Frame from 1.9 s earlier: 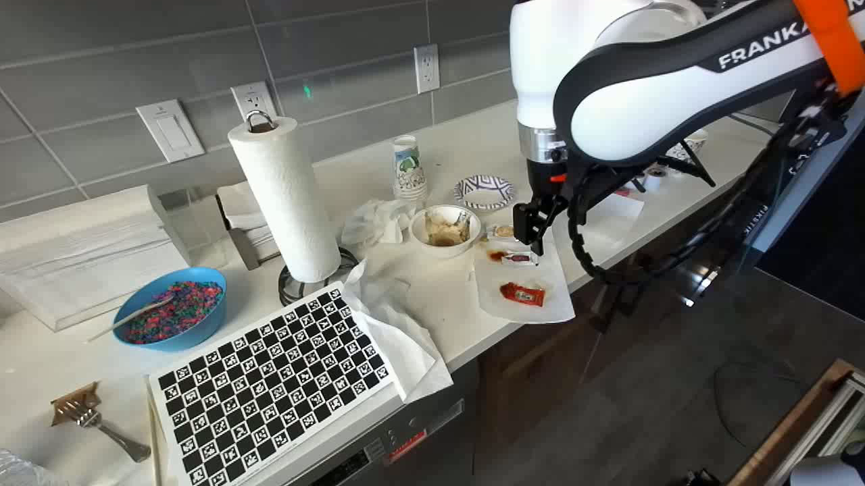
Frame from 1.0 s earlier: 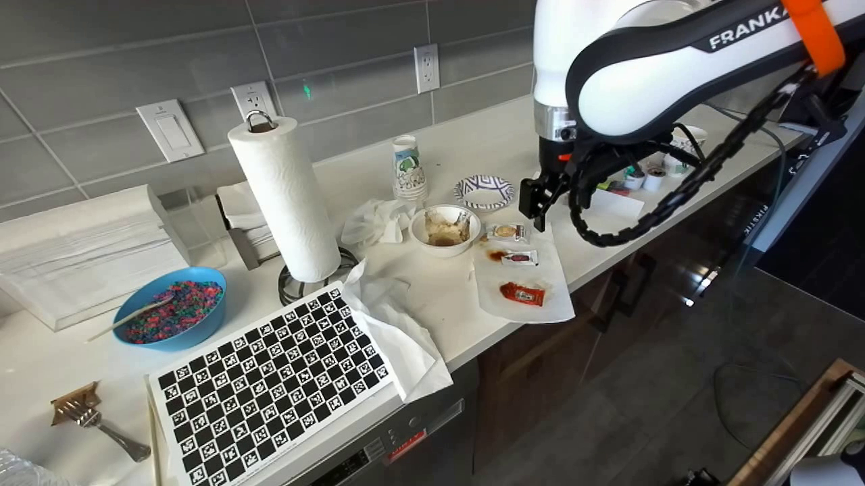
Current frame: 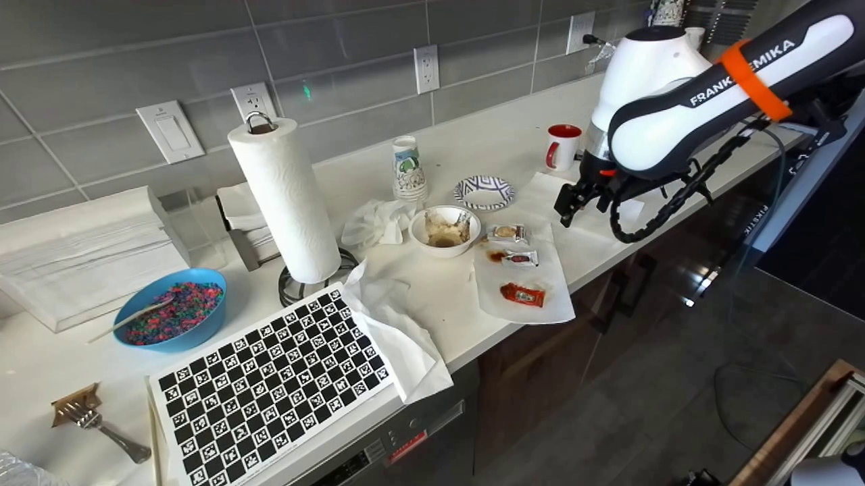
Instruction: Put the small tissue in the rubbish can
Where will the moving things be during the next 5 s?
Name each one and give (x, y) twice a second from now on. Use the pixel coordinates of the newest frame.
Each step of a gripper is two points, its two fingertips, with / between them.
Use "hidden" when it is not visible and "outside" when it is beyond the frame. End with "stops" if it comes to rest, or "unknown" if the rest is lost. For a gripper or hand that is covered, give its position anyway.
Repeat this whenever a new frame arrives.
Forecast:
gripper: (599, 209)/(566, 224) (598, 208)/(565, 223) (621, 193)/(589, 209) (617, 187)/(589, 201) (609, 186)/(584, 200) (604, 186)/(581, 199) (590, 188)/(572, 199) (578, 195)/(572, 198) (576, 195)/(576, 195) (577, 191)/(573, 194) (582, 190)/(568, 199)

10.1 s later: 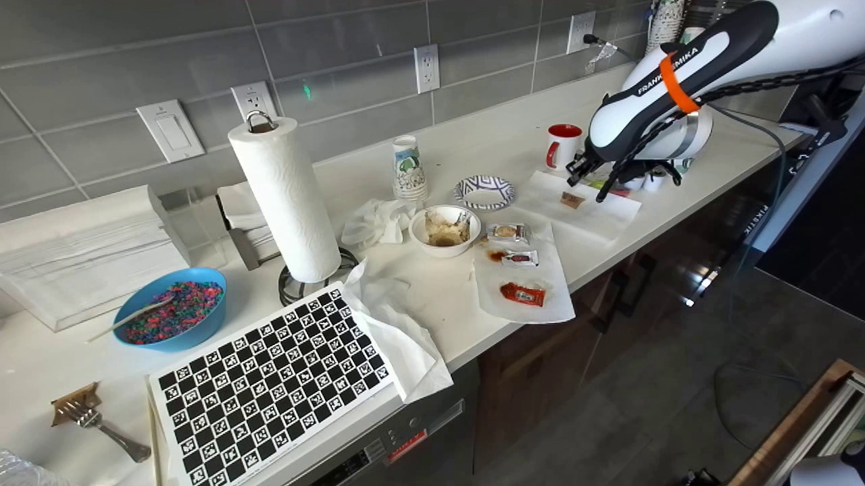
small brown tissue: (572, 201) (572, 201) (572, 201) (572, 201) (571, 200) (568, 194) (565, 190) (558, 199) (551, 221) (561, 249) (581, 274)
gripper: (572, 183)/(571, 184) (581, 186)/(566, 194) (588, 187)/(567, 197) (580, 190)/(565, 197) (570, 194)/(563, 197) (565, 192)/(565, 192) (562, 180)/(562, 180) (554, 187)/(554, 187) (547, 215)/(547, 215) (553, 244)/(553, 244) (575, 263)/(575, 263)

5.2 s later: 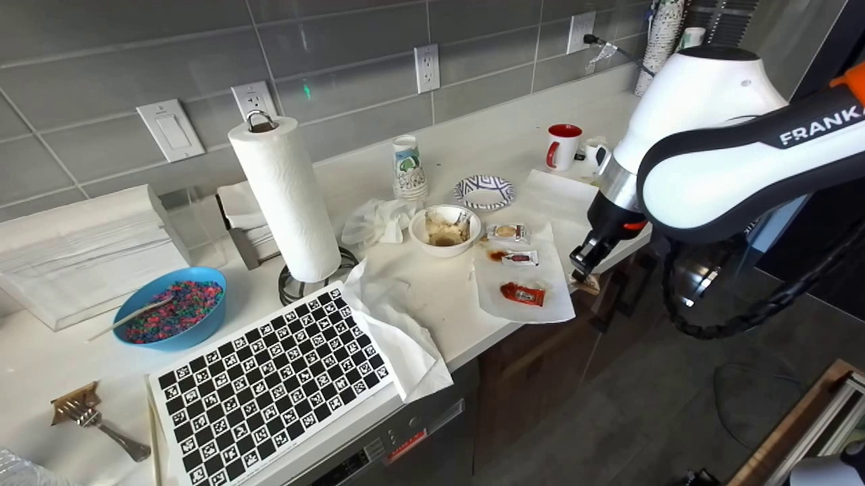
small brown tissue: (585, 283) (600, 313) (604, 331) (603, 328) (601, 331) (601, 337) (603, 339) (593, 334) (588, 339) (584, 349) (576, 359)
gripper: (580, 277)/(580, 278) (596, 307)/(596, 307) (602, 326)/(601, 326) (604, 317)/(603, 317) (601, 319)/(601, 319) (603, 332)/(602, 332) (604, 330)/(604, 330) (593, 323)/(592, 323) (586, 330)/(585, 330) (579, 339)/(579, 339) (571, 349)/(571, 349)

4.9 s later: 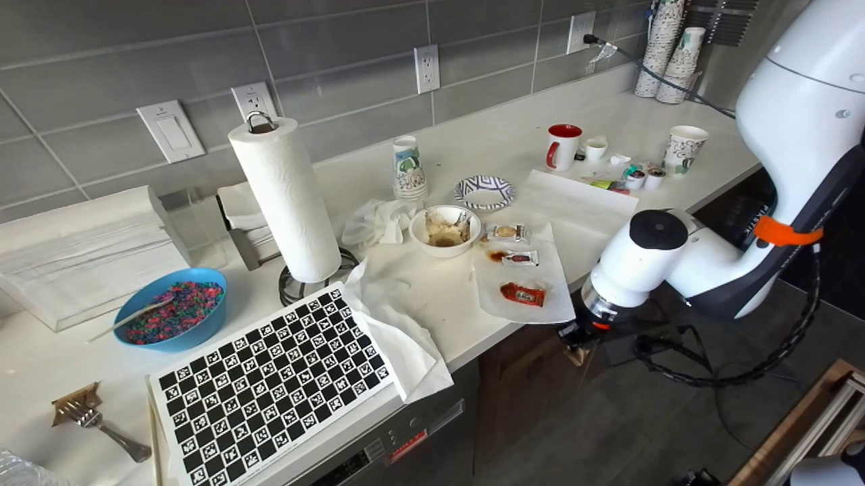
small brown tissue: (577, 356) (574, 366) (574, 360) (569, 350) (568, 354) (565, 346) (556, 340) (552, 343) (551, 345) (551, 347) hidden
gripper: (573, 345)/(573, 346) (570, 355)/(570, 355) (569, 349)/(569, 349) (564, 339)/(564, 340) (562, 343)/(562, 343) (561, 334)/(561, 335) (553, 327)/(553, 327) stops

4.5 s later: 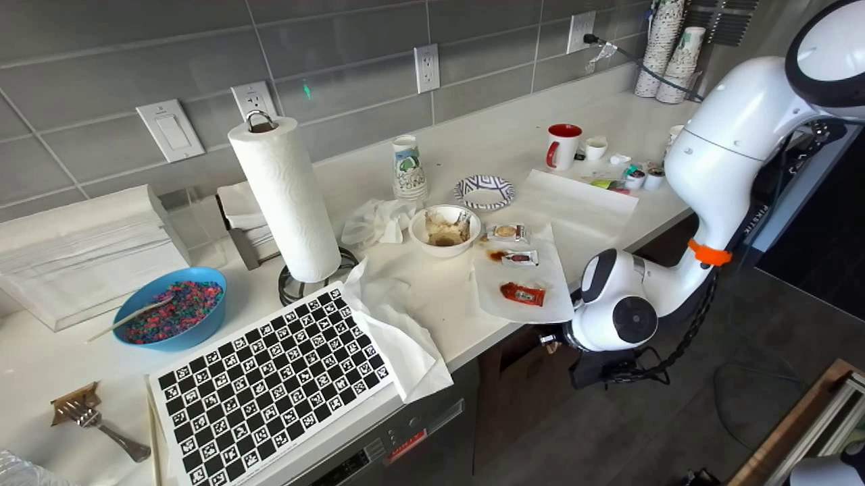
gripper: (550, 334)/(549, 334) (551, 333)/(551, 333) (548, 327)/(548, 327) (546, 322)/(546, 322) (541, 322)/(540, 323) (537, 322)/(537, 323) (535, 320)/(535, 320) (534, 317)/(533, 318) (532, 315)/(531, 316) (529, 314)/(529, 314) (533, 312)/(521, 325)

